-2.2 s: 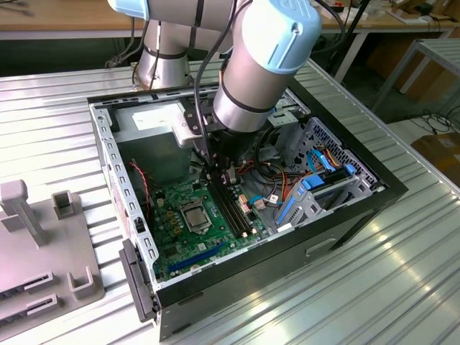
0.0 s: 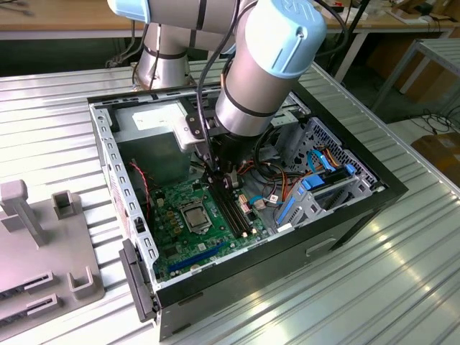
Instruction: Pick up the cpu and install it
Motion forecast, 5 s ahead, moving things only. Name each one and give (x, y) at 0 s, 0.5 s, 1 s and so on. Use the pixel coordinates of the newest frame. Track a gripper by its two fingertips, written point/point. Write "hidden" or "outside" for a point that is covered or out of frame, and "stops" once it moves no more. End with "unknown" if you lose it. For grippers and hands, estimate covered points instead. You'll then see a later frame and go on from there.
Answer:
metal CPU socket lever: (203, 191) (203, 192) (204, 192) (204, 193) (204, 195) (205, 196) (205, 197) (206, 199) (207, 201) (207, 203) (208, 205)
gripper: (207, 182)/(208, 182) (208, 183)/(208, 183) (208, 185)/(208, 185) (209, 187)/(209, 187) (210, 191)/(210, 191) (212, 195)/(212, 195) (213, 198)/(213, 198) (213, 200)/(213, 200) (214, 203)/(214, 203) (215, 206)/(215, 207) (216, 209)/(216, 209)

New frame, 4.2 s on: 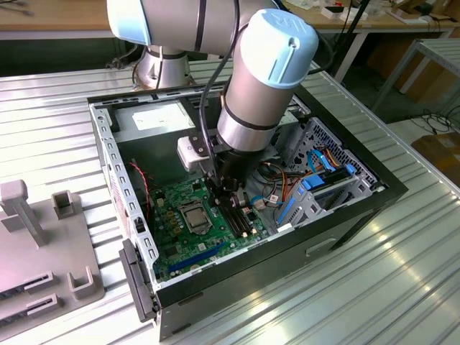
metal CPU socket lever: (207, 202) (208, 204) (208, 205) (208, 206) (208, 206) (208, 207) (208, 208) (208, 208) stops
gripper: (214, 204)/(215, 205) (216, 208)/(216, 208) (216, 209)/(216, 210) (216, 210)/(216, 210) (216, 210)/(216, 210) (216, 210)/(216, 210) (216, 210)/(216, 210) (216, 211)/(216, 211) (215, 213)/(216, 213) stops

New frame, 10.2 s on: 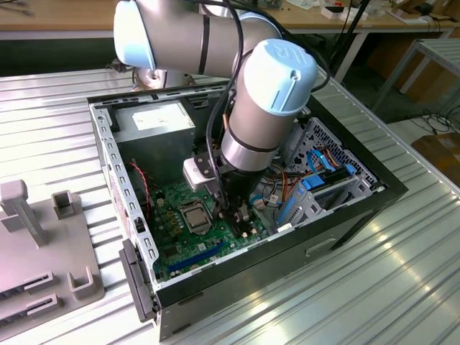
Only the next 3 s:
gripper: (218, 217)/(218, 218) (219, 215)/(219, 215) (219, 211)/(219, 211) (215, 212)/(215, 212) (212, 211)/(213, 211) stops

